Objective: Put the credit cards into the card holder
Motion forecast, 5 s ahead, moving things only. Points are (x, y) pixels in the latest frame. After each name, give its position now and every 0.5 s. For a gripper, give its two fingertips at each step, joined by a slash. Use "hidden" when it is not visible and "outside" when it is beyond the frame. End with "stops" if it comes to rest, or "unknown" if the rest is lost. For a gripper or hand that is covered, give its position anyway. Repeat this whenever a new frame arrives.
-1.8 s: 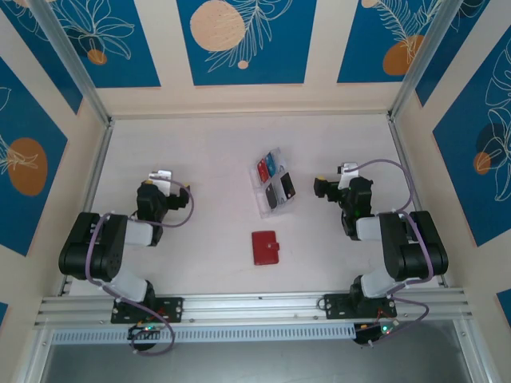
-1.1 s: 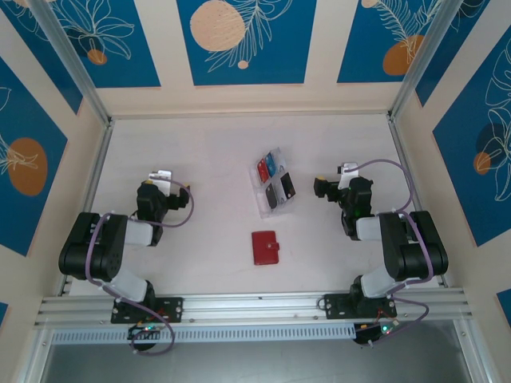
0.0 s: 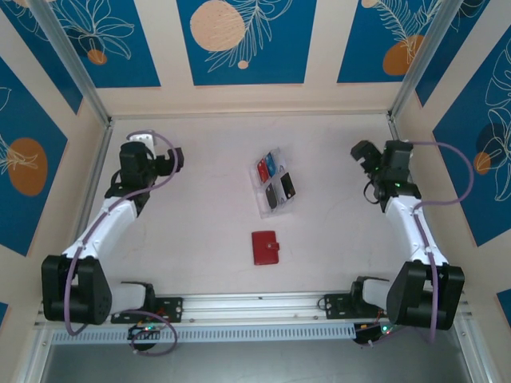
robot's left gripper: (148, 155)/(176, 151) (209, 197)/(216, 196) (252, 230)/(252, 230) (255, 234)/(255, 234) (257, 234)/(257, 234) stops
robot's right gripper: (360, 149)/(378, 169) (306, 205)/(324, 211) (280, 239)/(294, 238) (264, 240)/(278, 238) (265, 245)/(276, 242) (274, 241)/(275, 241) (293, 238)/(305, 239) (279, 231)/(280, 231) (285, 237)/(286, 237) (279, 240)/(283, 240) (269, 241)/(278, 242)

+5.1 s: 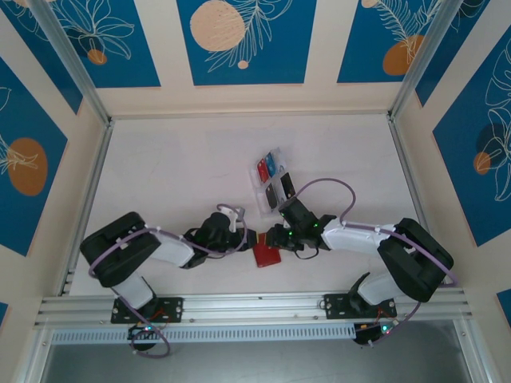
red card holder: (266, 250) (266, 250) (269, 250) (273, 250) (265, 249) (256, 248) (251, 247) (254, 247) stops
robot's left gripper: (255, 237)/(259, 237) (246, 246)/(246, 245) (253, 250)/(253, 250) (257, 246)/(261, 246) (225, 251)/(236, 249) (201, 253)/(212, 252) (225, 251)/(228, 251) (234, 251)/(235, 251) (237, 251)/(237, 251) stops
robot's right gripper: (269, 241)/(277, 242) (270, 241)/(278, 243) (268, 241)/(275, 242) (261, 239)/(268, 241) (247, 239)/(256, 240) (230, 239)/(241, 241) (227, 237)/(239, 240) (230, 235)/(242, 239) (251, 226)/(263, 226) (263, 240)/(277, 238) (264, 240)/(274, 237)

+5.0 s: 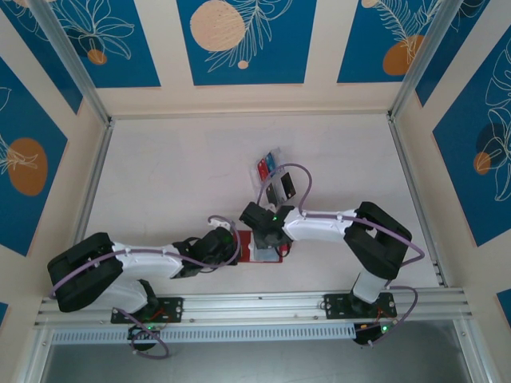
red card holder: (258, 247) (259, 247) (261, 247) (260, 247) (255, 249) (247, 251) stops
robot's left gripper: (239, 250)/(239, 250) (239, 250)/(240, 250) (242, 250)/(242, 250) (239, 251)/(241, 251) (234, 253)/(236, 253) (216, 253)/(226, 254) (206, 253)/(222, 254) (209, 250)/(225, 253) (214, 250)/(225, 252) (217, 249)/(227, 250) (218, 249)/(228, 250)
robot's right gripper: (264, 240)/(274, 237) (263, 240)/(267, 239) (248, 240)/(260, 238) (238, 236)/(250, 236) (232, 227)/(244, 227) (247, 232)/(253, 231) (238, 246)/(244, 245) (238, 237)/(246, 236) (271, 214)/(283, 213) (293, 177)/(306, 177) (286, 182)/(296, 182)

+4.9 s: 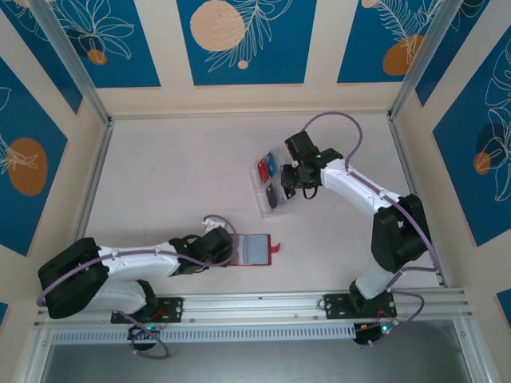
black credit card: (287, 186) (287, 186) (286, 185) (283, 181) (276, 185) (262, 224) (250, 235) (249, 237) stops
robot's right gripper: (287, 181)/(298, 181) (286, 182)/(292, 182) (285, 183)/(290, 183) (285, 179)/(286, 179) (280, 170)/(281, 170) (265, 226)/(266, 226) (252, 232)/(252, 232) (252, 235)/(252, 235) stops

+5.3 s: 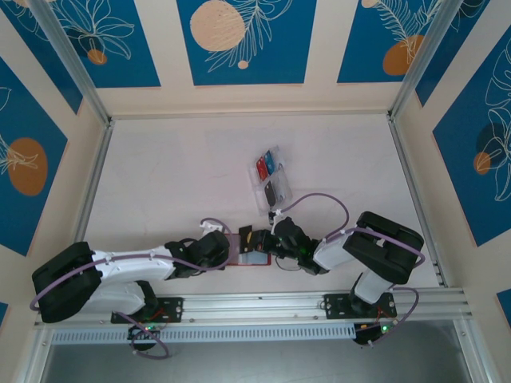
black credit card: (246, 239) (246, 240) (244, 240) (242, 244) (242, 246) (240, 247) (233, 248) stops
robot's right gripper: (249, 237)/(249, 237) (249, 238)/(249, 238) (247, 237)/(247, 237) (246, 241)/(246, 242) (247, 245)/(248, 245) (244, 245)/(245, 245) (236, 246)/(237, 246) (232, 248)/(239, 249) (241, 244)/(246, 243) (248, 248)/(248, 248) (243, 249)/(243, 249)

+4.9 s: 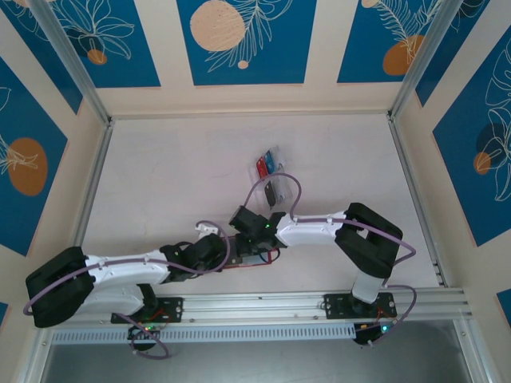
robot's left gripper: (216, 254)/(222, 255) (216, 254)/(222, 255) (216, 254)/(222, 255) (216, 254)/(222, 255) (216, 254)/(222, 254) (216, 254)/(222, 255) (212, 256)/(220, 256) (199, 261)/(209, 262) stops
robot's right gripper: (244, 249)/(244, 249) (247, 245)/(249, 245) (251, 238)/(259, 235) (251, 240)/(257, 238) (253, 239)/(254, 239) (238, 241)/(242, 239) (224, 234)/(236, 232) (246, 224)/(256, 223) (248, 234)/(260, 230) stops

